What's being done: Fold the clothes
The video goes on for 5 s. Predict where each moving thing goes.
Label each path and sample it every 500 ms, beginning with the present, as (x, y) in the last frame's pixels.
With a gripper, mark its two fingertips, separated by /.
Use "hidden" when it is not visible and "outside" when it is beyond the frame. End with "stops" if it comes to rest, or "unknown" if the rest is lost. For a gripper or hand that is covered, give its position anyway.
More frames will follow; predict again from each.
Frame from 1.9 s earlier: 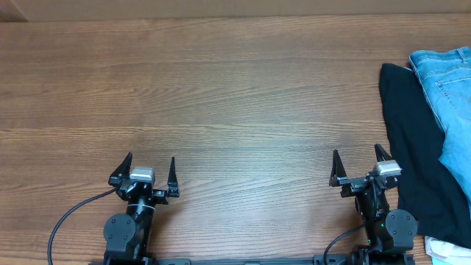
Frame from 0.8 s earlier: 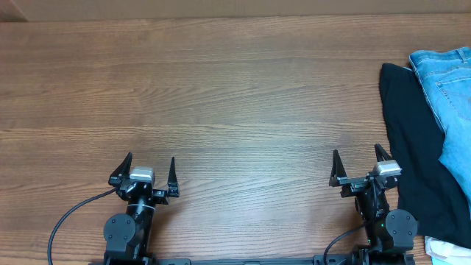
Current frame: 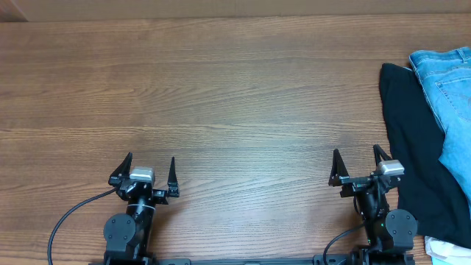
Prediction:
blue jeans: (452, 107) (452, 107) (452, 107) (452, 107) (452, 107) (454, 105) (461, 82) (322, 140) (258, 141) (235, 138) (221, 135)
robot's right gripper: (335, 151)/(374, 146) (385, 61)/(431, 70) outside (455, 63)/outside (407, 60)/(440, 60) (421, 72)/(423, 72) outside outside (111, 59)/(113, 58) (156, 76)/(186, 55) (323, 68)/(362, 75)

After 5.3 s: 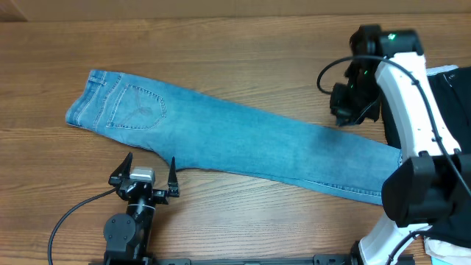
blue jeans: (221, 135) (213, 124) (205, 113) stops
robot's left gripper: (132, 154)/(172, 157) (132, 154)/(171, 157) (132, 154)/(172, 157) (132, 154)/(172, 157) (117, 145)/(162, 148) (81, 30)/(132, 34) (50, 81)/(78, 69) (74, 77)/(86, 74) (86, 79)/(91, 77) stops
robot's right gripper: (337, 125)/(340, 126) (325, 154)/(325, 154) (312, 110)/(312, 110) (315, 83)/(325, 86) (320, 80)/(338, 84) (319, 88)/(340, 93) (321, 91)/(342, 96) (322, 90)/(343, 95) (319, 90)/(338, 81) (338, 84)/(356, 87) (329, 79)/(359, 84)

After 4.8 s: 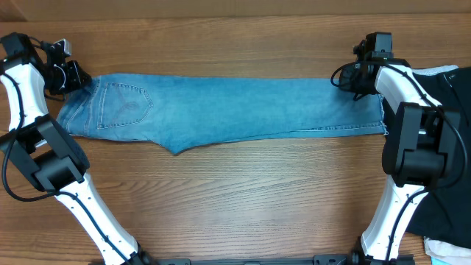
blue jeans: (205, 110) (205, 110) (205, 110) (206, 108) (209, 109) (213, 113) (214, 130) (214, 147) (216, 161) (219, 166) (219, 166)
robot's left gripper: (88, 80)/(92, 78) (88, 80)/(92, 78) (88, 80)/(93, 78) (88, 80)/(92, 79) (79, 64)/(79, 64) (75, 103)/(75, 103) (89, 146)/(89, 146) (158, 204)/(158, 204) (164, 235)/(186, 226) (160, 239)/(190, 228) (157, 169)/(189, 159)
robot's right gripper: (345, 83)/(349, 84) (344, 83)/(349, 84) (339, 79)/(368, 85) (352, 84)/(353, 84) (360, 85)/(360, 85) (357, 122)/(357, 122) (362, 136)/(362, 136) (345, 179)/(345, 179) (343, 176)/(354, 181) (327, 107)/(348, 113) (324, 101)/(345, 106)

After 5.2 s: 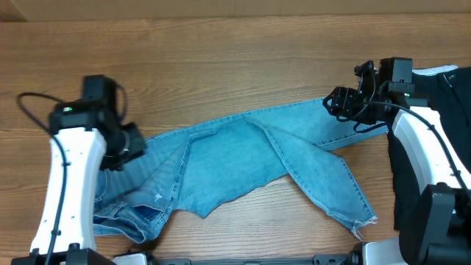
blue jeans: (219, 166) (218, 166) (218, 166) (218, 165) (219, 162) (220, 153) (211, 133) (203, 121) stops
robot's left gripper: (127, 160)/(138, 154) (58, 191)/(69, 174) (66, 176)/(72, 163) (69, 174)/(70, 172) (73, 154)/(74, 154) (78, 121)/(78, 121) (66, 93)/(66, 93) (24, 72)/(50, 48) (39, 121)/(78, 89) (90, 149)/(123, 126) (94, 142)/(125, 120)
robot's right gripper: (324, 103)/(345, 108) (323, 108)/(344, 112) (323, 109)/(344, 114) (333, 116)/(334, 117) (331, 118)/(331, 118) (326, 111)/(326, 111) (321, 82)/(321, 82) (315, 60)/(335, 69) (332, 104)/(366, 119) (294, 189)/(321, 189) (290, 195)/(313, 190)

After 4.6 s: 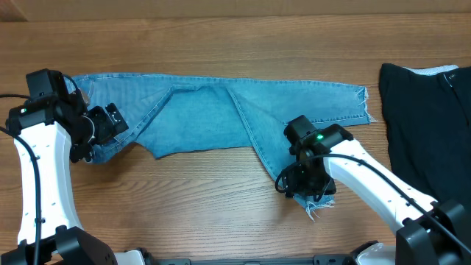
blue jeans: (203, 121) (203, 121) (203, 121) (203, 121) (203, 119) (203, 117) (202, 116) (202, 115) (203, 117) (204, 119) (199, 140)
robot's left gripper: (93, 148)/(125, 126) (95, 141)/(126, 120) (95, 141)/(126, 119) (98, 140)/(128, 118) (101, 138)/(131, 116) (98, 149)/(126, 124) (90, 152)/(107, 136) (94, 151)/(100, 146) (97, 154)/(97, 153) (51, 157)/(51, 157) (43, 197)/(44, 196)
robot's right gripper: (289, 196)/(314, 193) (292, 199)/(314, 193) (285, 205)/(308, 198) (279, 201)/(303, 198) (299, 198)/(301, 198) (339, 155)/(339, 155) (339, 150)/(339, 150) (339, 149)/(339, 149) (340, 149)/(340, 149) (374, 145)/(374, 145) (379, 143)/(380, 143)

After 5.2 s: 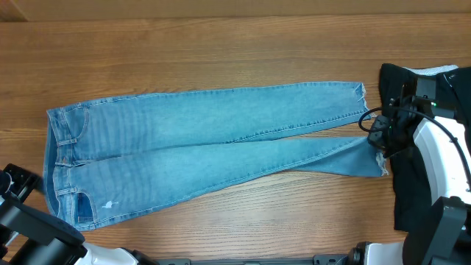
blue jeans: (197, 148) (197, 148) (197, 148) (196, 145) (193, 129) (191, 112) (190, 106) (190, 106) (190, 105) (188, 103) (186, 100)
robot's left gripper: (26, 219)/(44, 195) (67, 138)/(89, 119) (86, 145)/(86, 145) (90, 149)/(90, 149) (90, 110)/(90, 110) (81, 89)/(98, 81) (91, 114)/(92, 114) (78, 121)/(104, 104) stops
robot's right gripper: (376, 143)/(380, 145) (349, 94)/(361, 97) (313, 117)/(313, 117) (311, 114)/(311, 114) (307, 90)/(307, 90) (311, 66)/(322, 68) (330, 112)/(350, 118) (341, 132)/(356, 149) (343, 140)/(343, 140) (343, 89)/(343, 89) (319, 118)/(319, 118)

